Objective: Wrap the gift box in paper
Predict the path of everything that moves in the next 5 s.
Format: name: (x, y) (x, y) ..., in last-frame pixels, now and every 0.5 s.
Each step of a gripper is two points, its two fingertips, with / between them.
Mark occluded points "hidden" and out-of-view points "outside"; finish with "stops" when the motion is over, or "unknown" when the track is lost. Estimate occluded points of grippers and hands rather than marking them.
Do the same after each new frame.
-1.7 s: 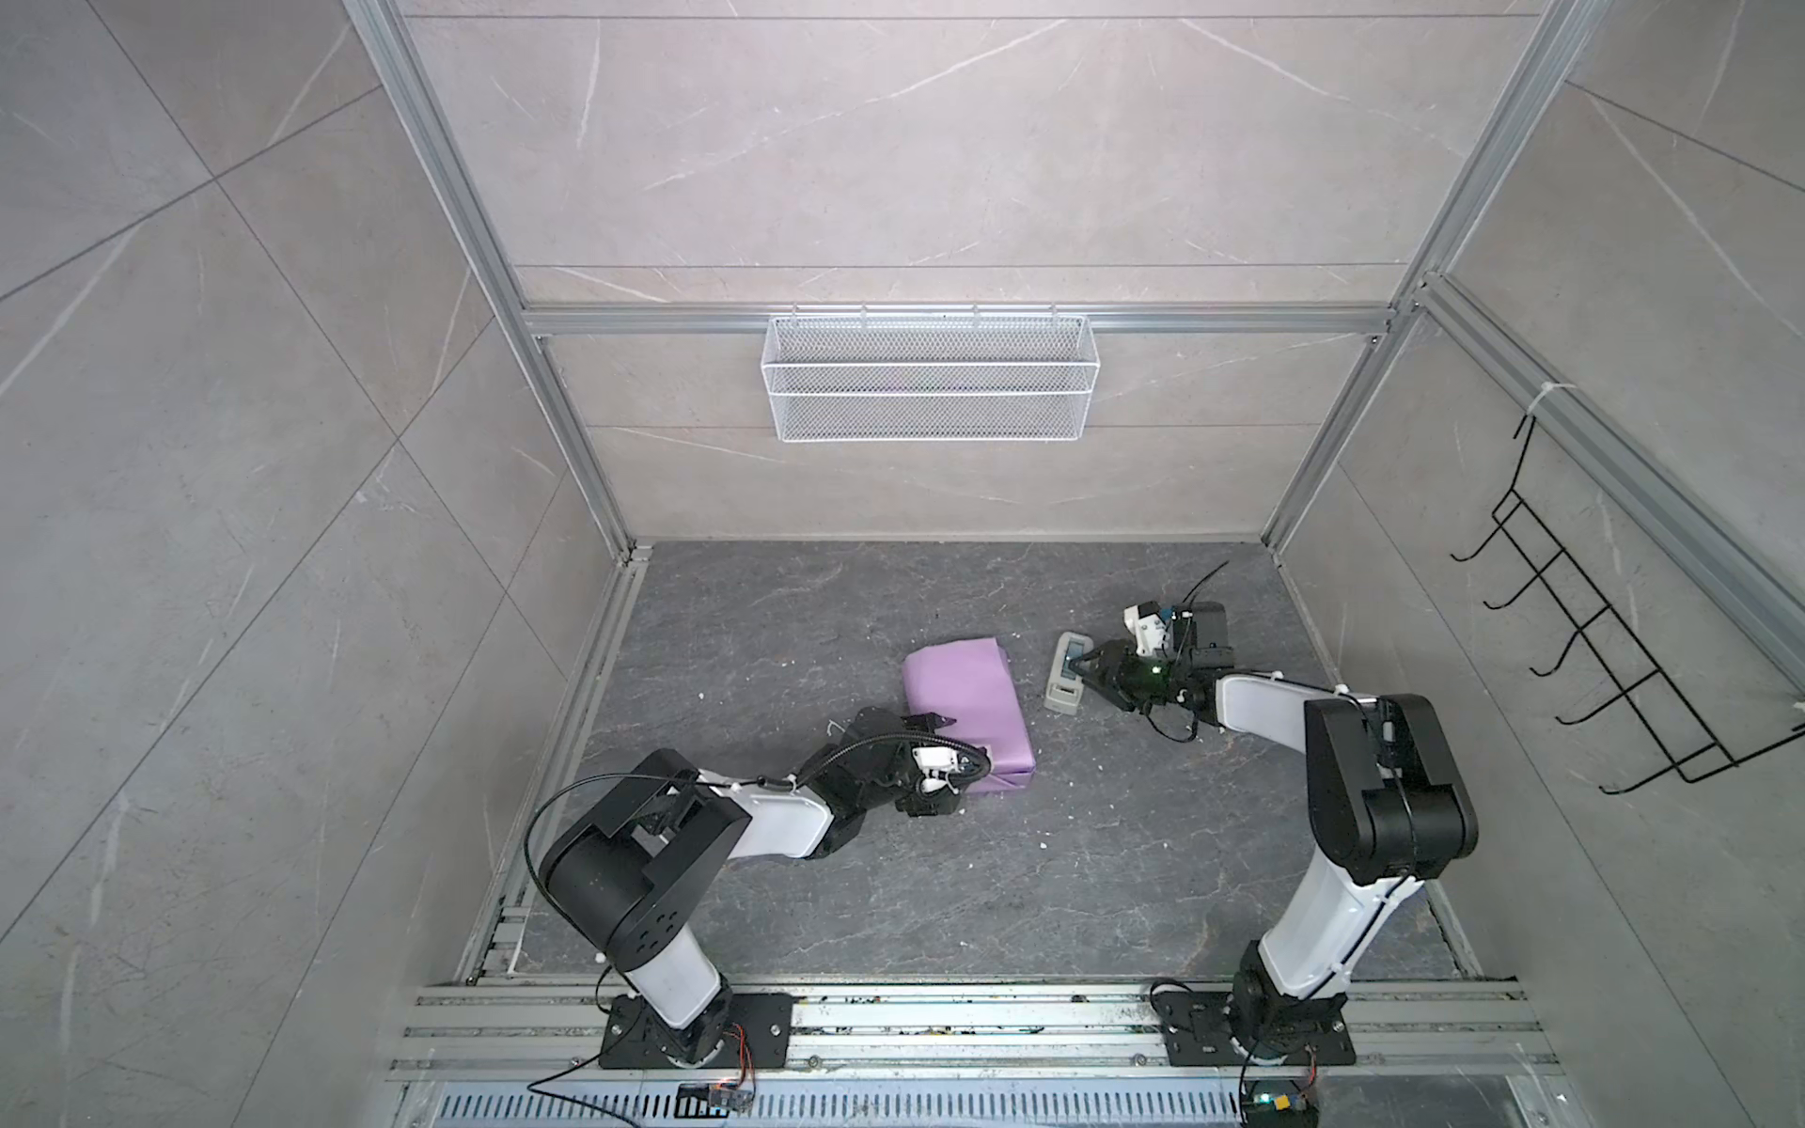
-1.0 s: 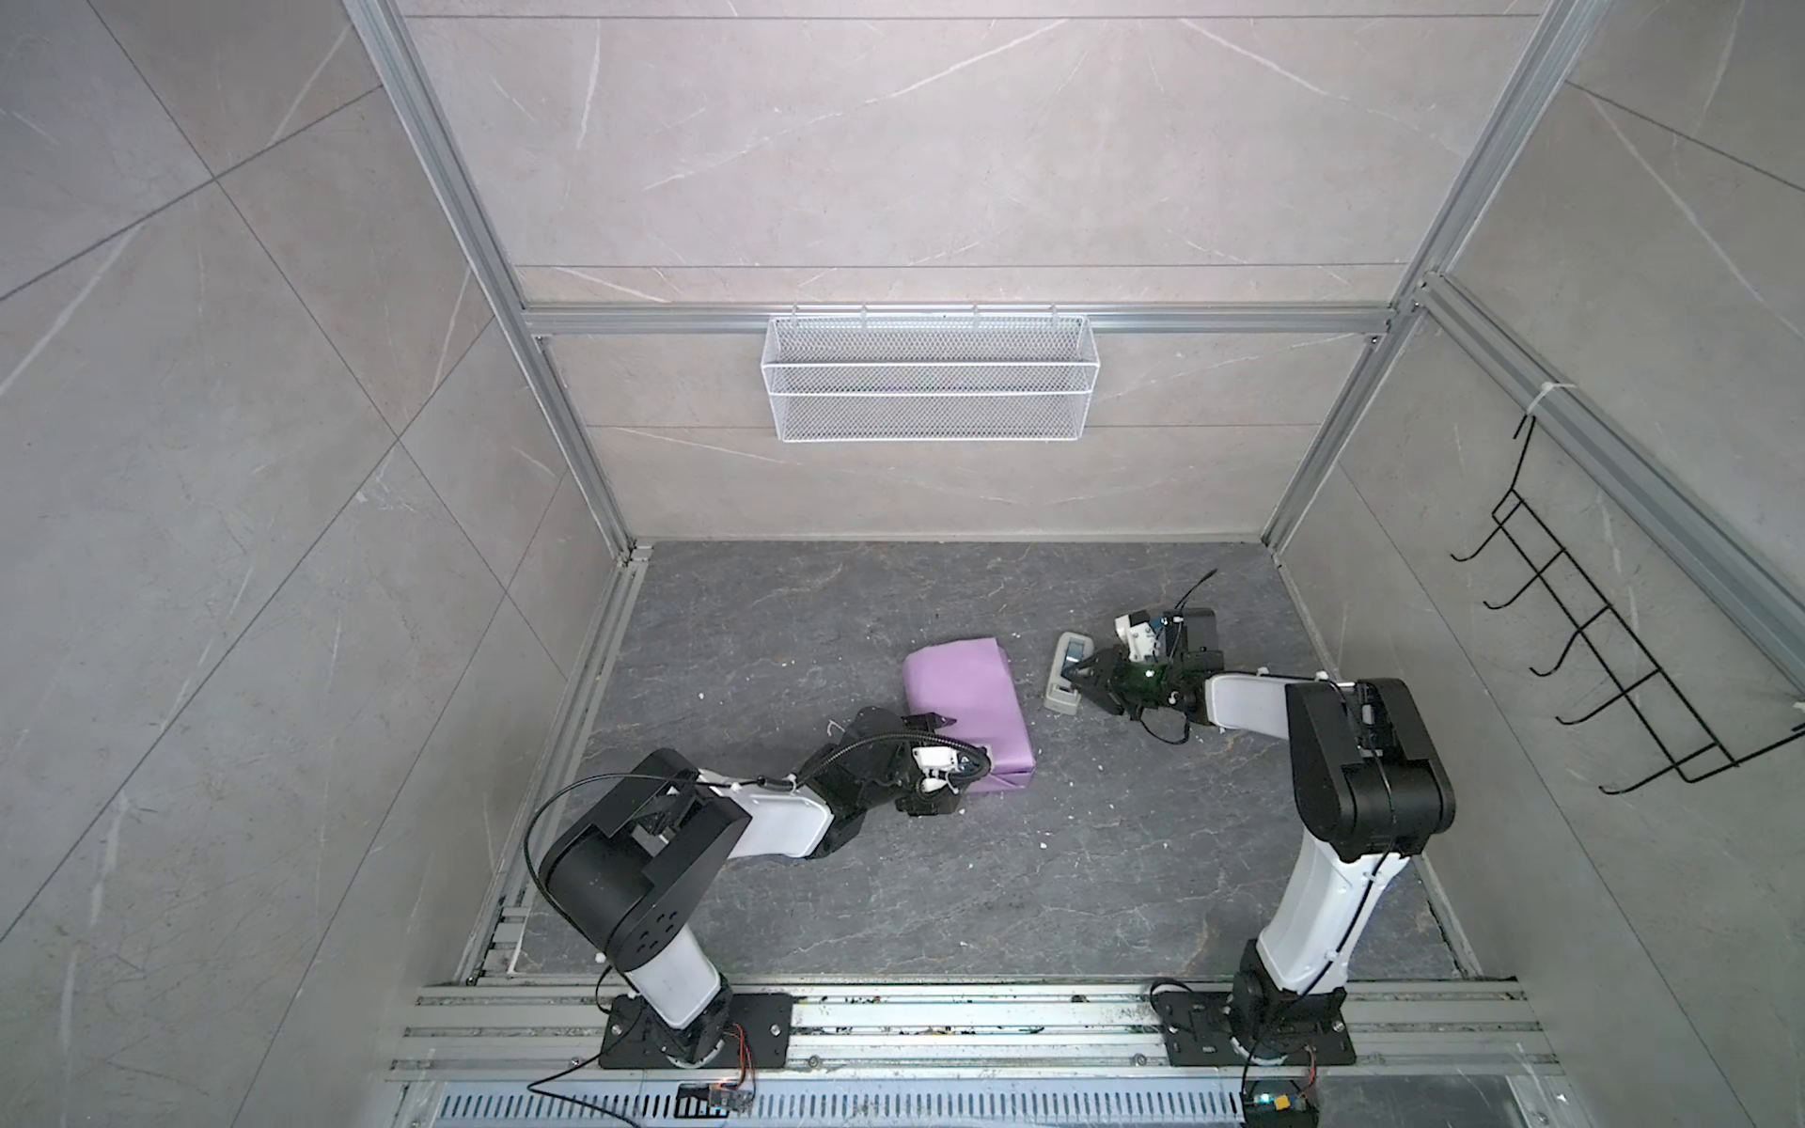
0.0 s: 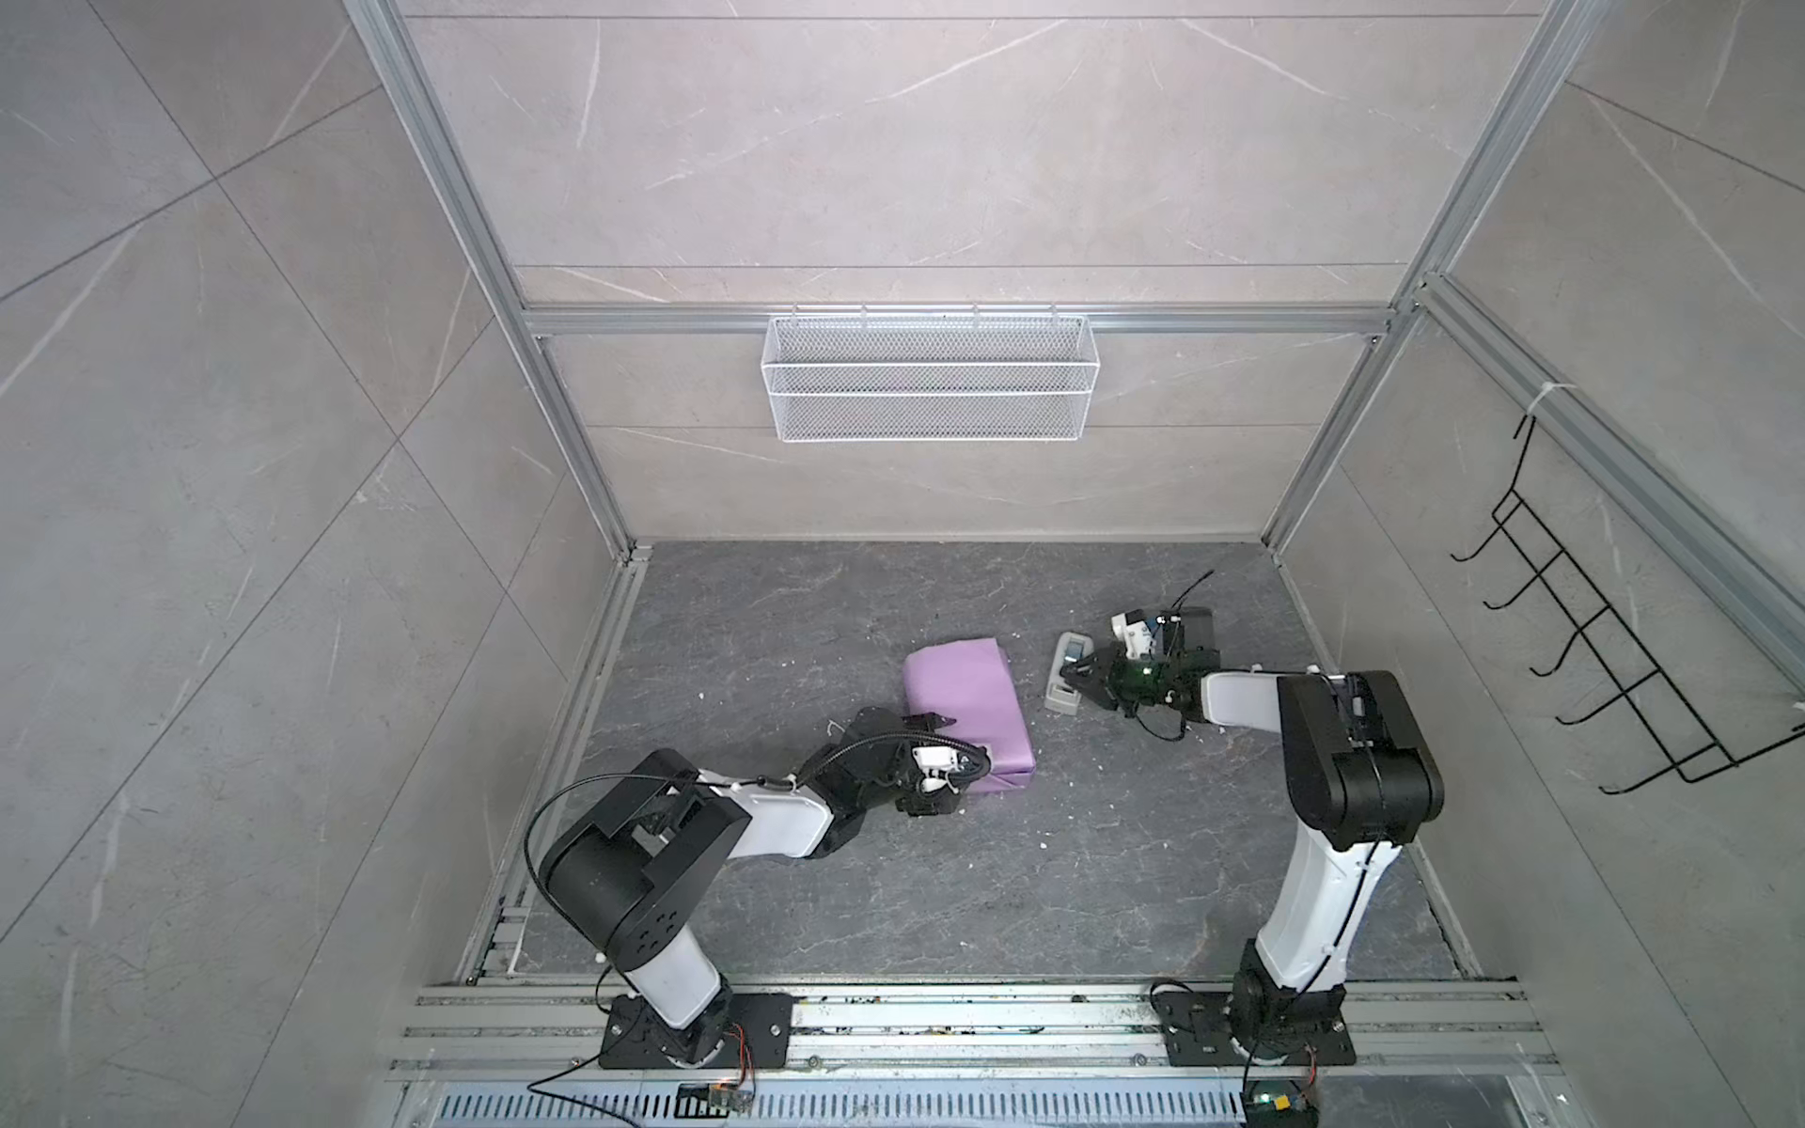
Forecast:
robot's right gripper: (1060, 673)/(1066, 681) (1064, 676)/(1064, 677) (1063, 668)/(1063, 670) (1055, 683)/(1056, 684) (1052, 697)/(1053, 698) (1053, 706)/(1054, 708) (1054, 706)/(1055, 708) (1061, 721)/(1062, 722) (1044, 759)/(1045, 760) (986, 813)/(987, 812) (968, 795)/(969, 795)

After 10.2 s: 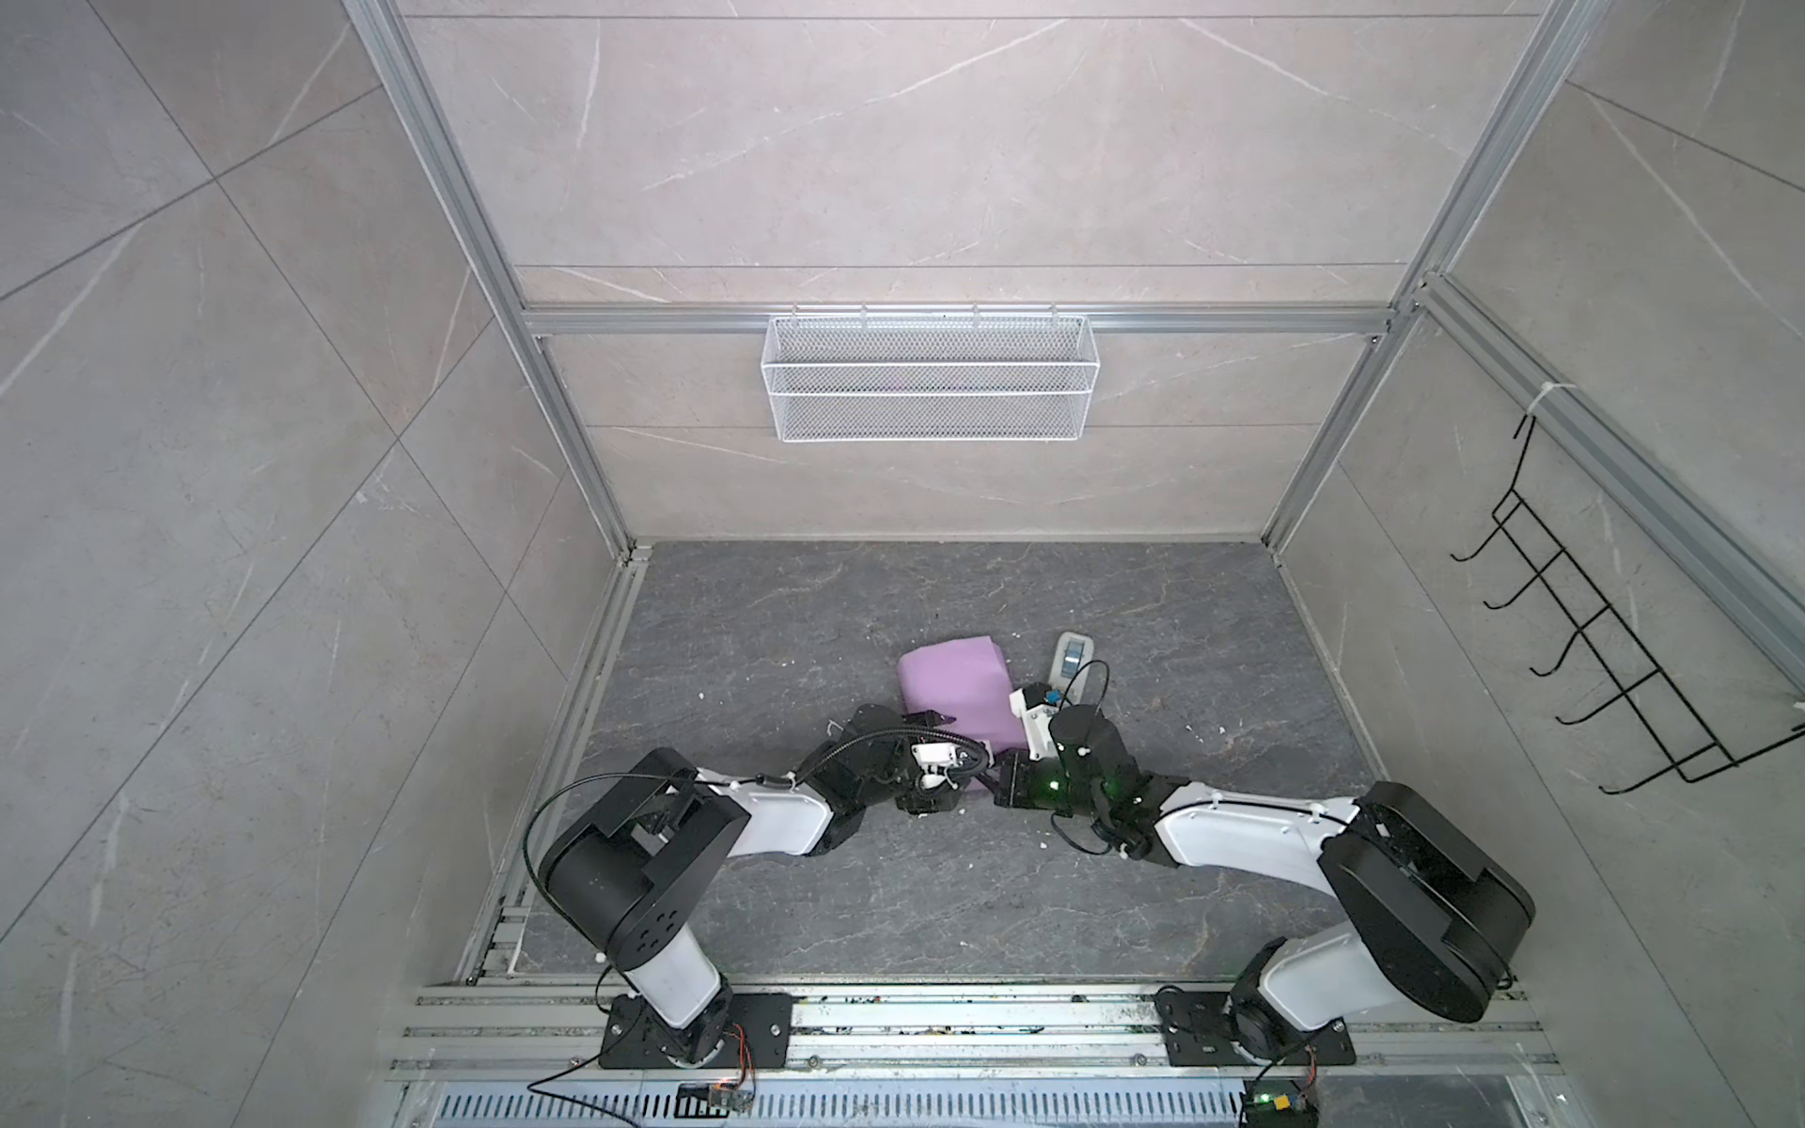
robot's left gripper: (959, 721)/(972, 777) (958, 721)/(972, 777) (958, 721)/(972, 777) (958, 721)/(972, 777) (958, 719)/(972, 779) (958, 705)/(980, 771) (889, 699)/(937, 747) (873, 713)/(929, 729) (899, 719)/(945, 707) (887, 738)/(930, 718) (896, 709)/(936, 687)
robot's right gripper: (974, 768)/(975, 769) (968, 761)/(970, 761) (978, 774)/(979, 774) (979, 772)/(981, 772) (998, 787)/(1000, 787) (999, 763)/(1005, 762) (960, 752)/(964, 752) (975, 748)/(986, 747) (1005, 707)/(1031, 716) (985, 742)/(1009, 752) (977, 711)/(1007, 730)

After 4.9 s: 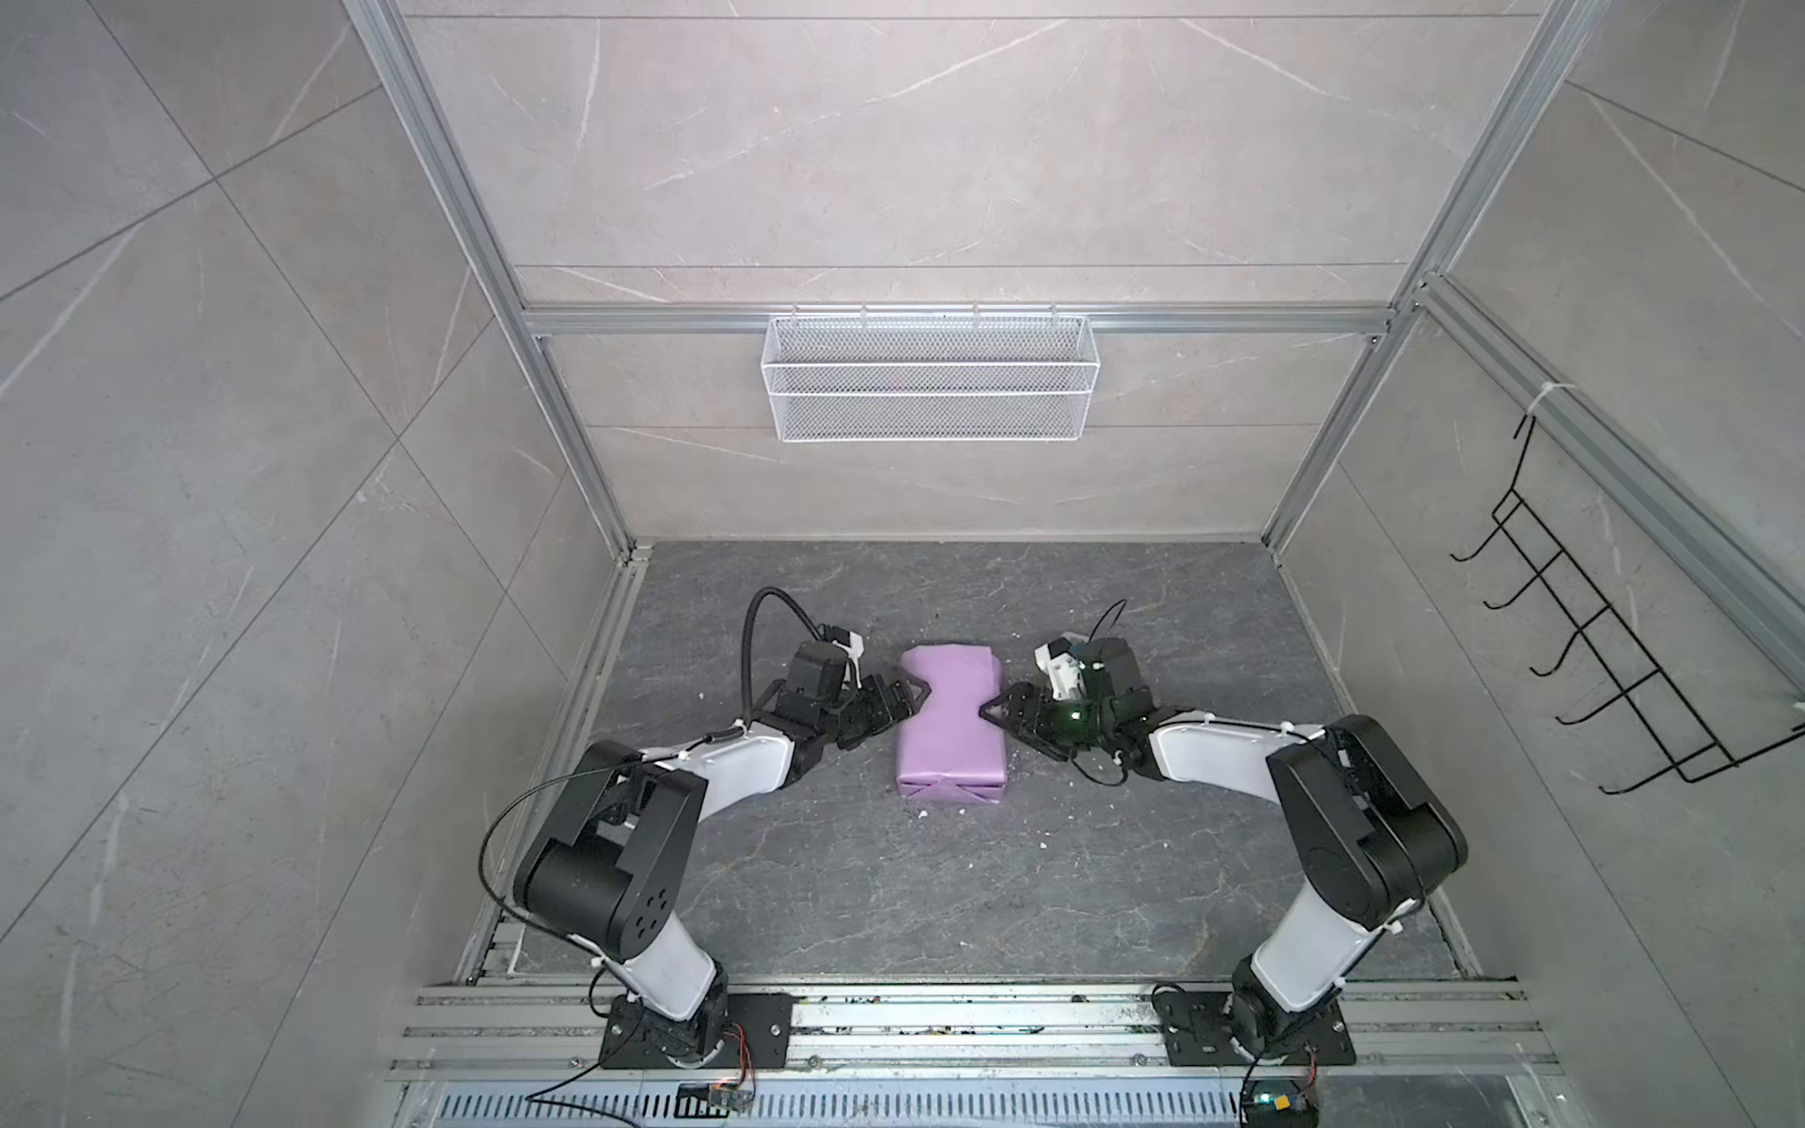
robot's left gripper: (889, 709)/(931, 687) (911, 710)/(946, 689) (914, 682)/(949, 662) (913, 667)/(948, 648) (910, 686)/(945, 671) (903, 697)/(948, 685) (884, 700)/(933, 691) (884, 686)/(932, 679) (885, 667)/(928, 663) (883, 665)/(923, 664) (896, 659)/(915, 660)
robot's right gripper: (980, 712)/(1011, 730) (965, 702)/(995, 719) (968, 673)/(996, 689) (969, 668)/(996, 683) (969, 670)/(996, 682) (972, 687)/(1001, 696) (974, 686)/(1008, 694) (977, 685)/(1015, 689) (982, 674)/(1021, 676) stops

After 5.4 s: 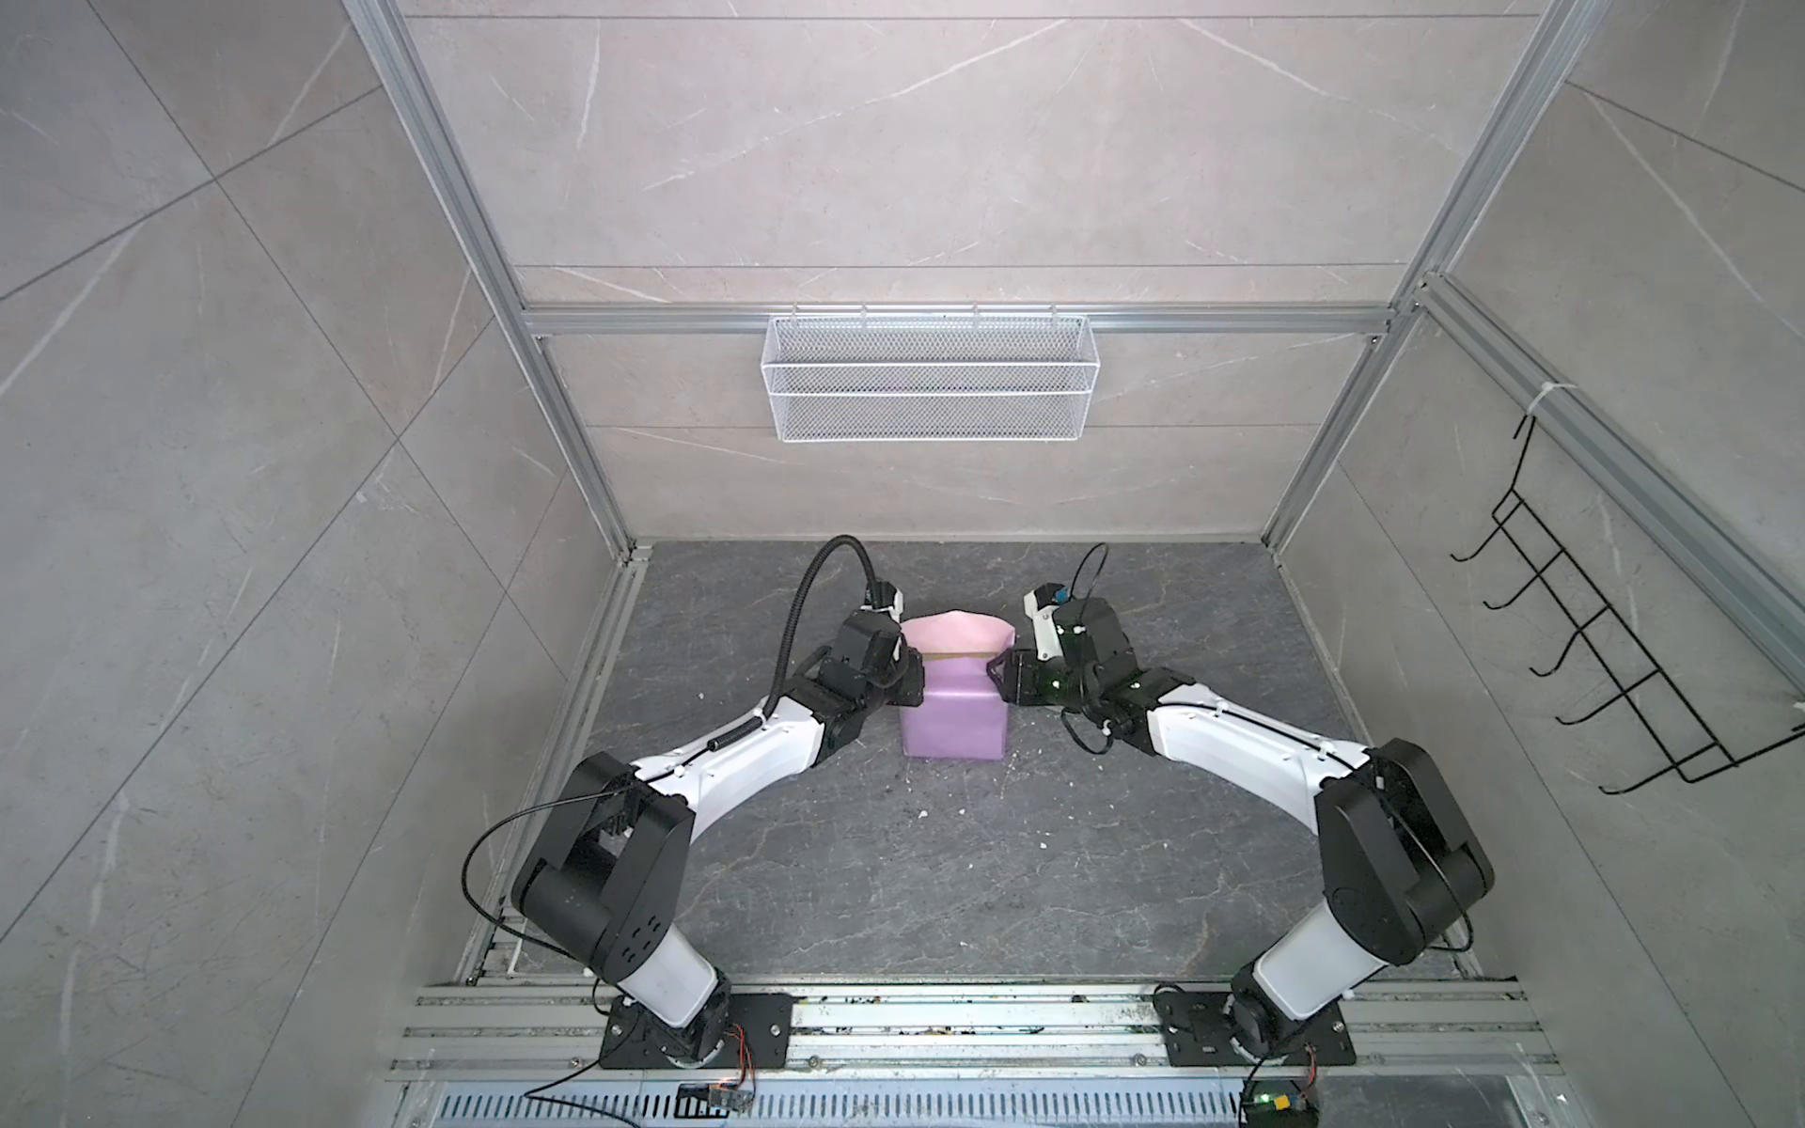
robot's right gripper: (989, 668)/(1019, 668) (996, 665)/(1013, 663) (997, 662)/(1018, 660) (1000, 662)/(1015, 660) (1000, 662)/(1015, 660) (1000, 662)/(1014, 660) (996, 660)/(1018, 658) (1002, 656)/(1010, 655) (995, 654)/(1021, 652) (1036, 642)/(1056, 644) (1003, 668)/(1030, 666)

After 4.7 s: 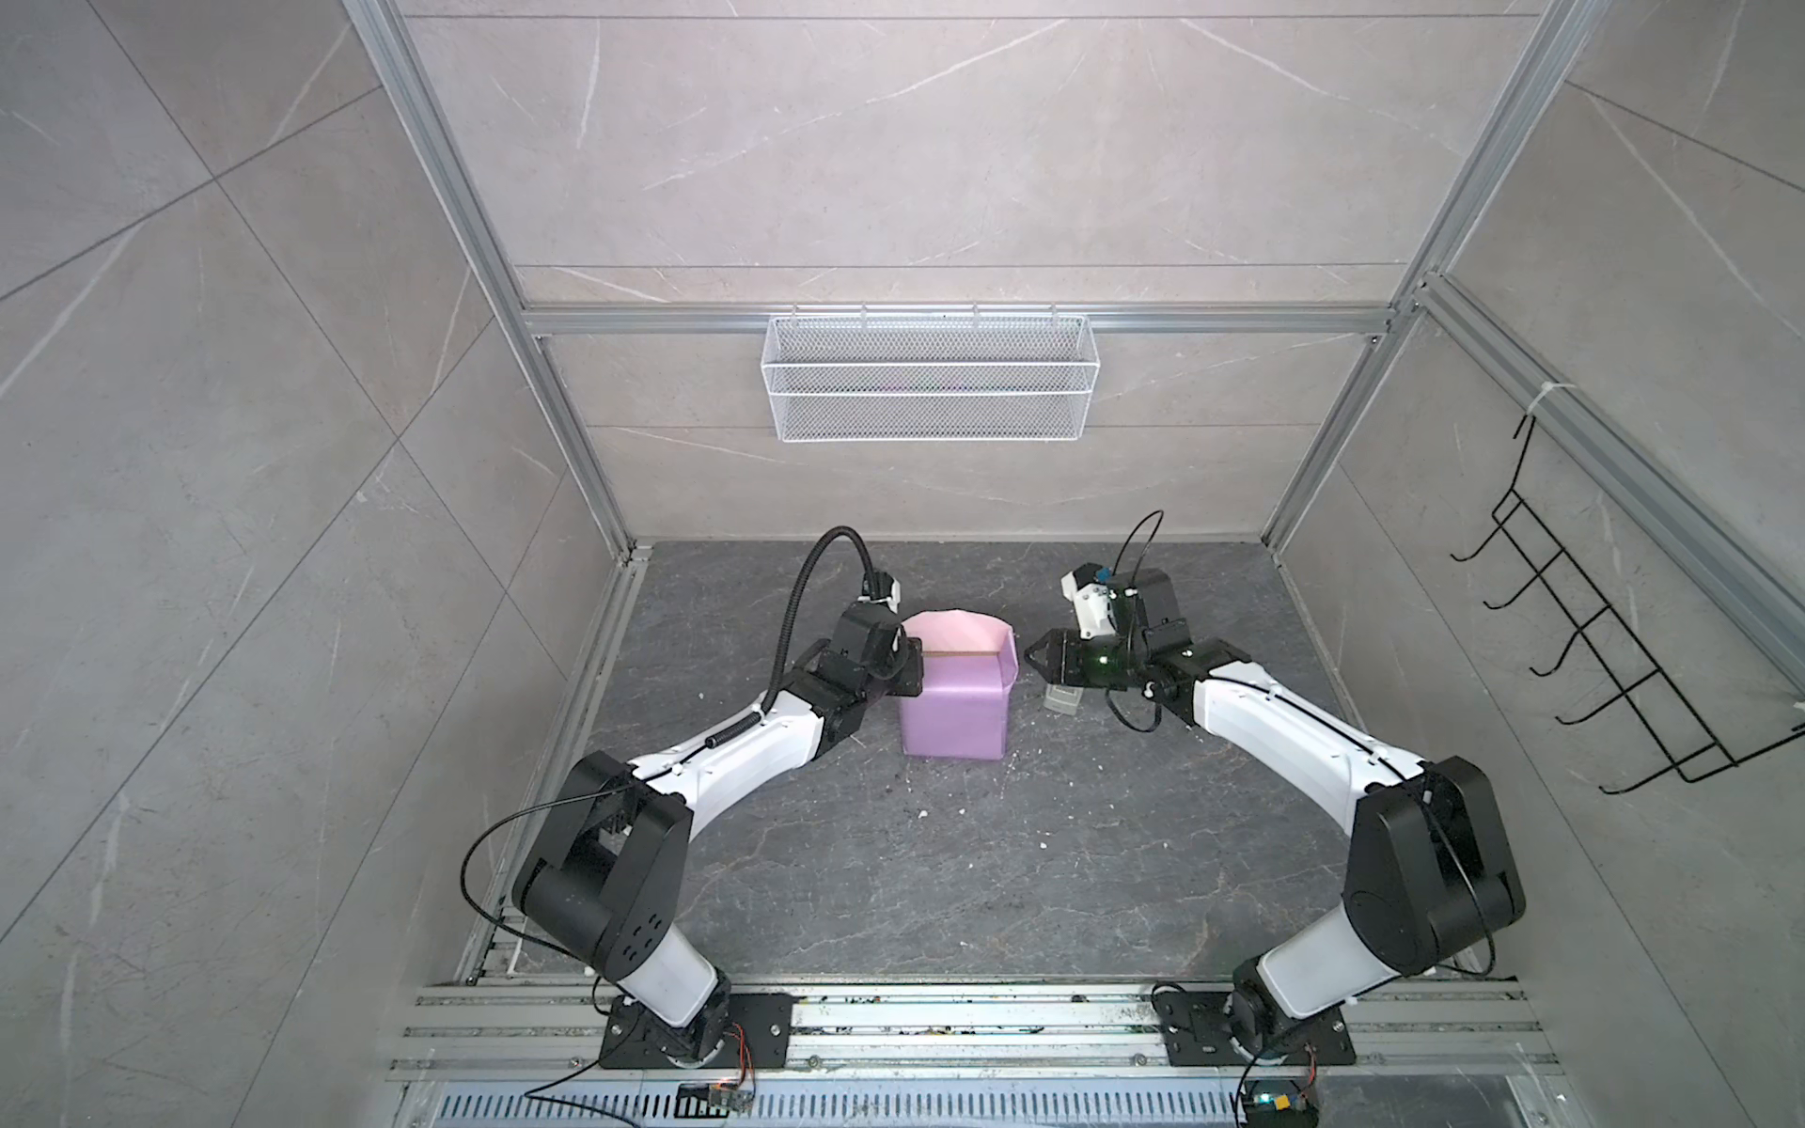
robot's left gripper: (908, 644)/(908, 644) (908, 644)/(908, 644) (908, 644)/(908, 644) (908, 644)/(908, 644) (908, 644)/(908, 644) (909, 644)/(909, 644) (911, 645)/(911, 645) (911, 645)/(911, 645) (910, 646)/(918, 647) (883, 636)/(923, 637) (838, 665)/(877, 656)
robot's right gripper: (1026, 654)/(1048, 656) (999, 657)/(1021, 654) (996, 643)/(999, 643) (990, 648)/(1007, 646) (1042, 627)/(1072, 628) (1004, 652)/(1029, 654) (986, 657)/(1011, 659) stops

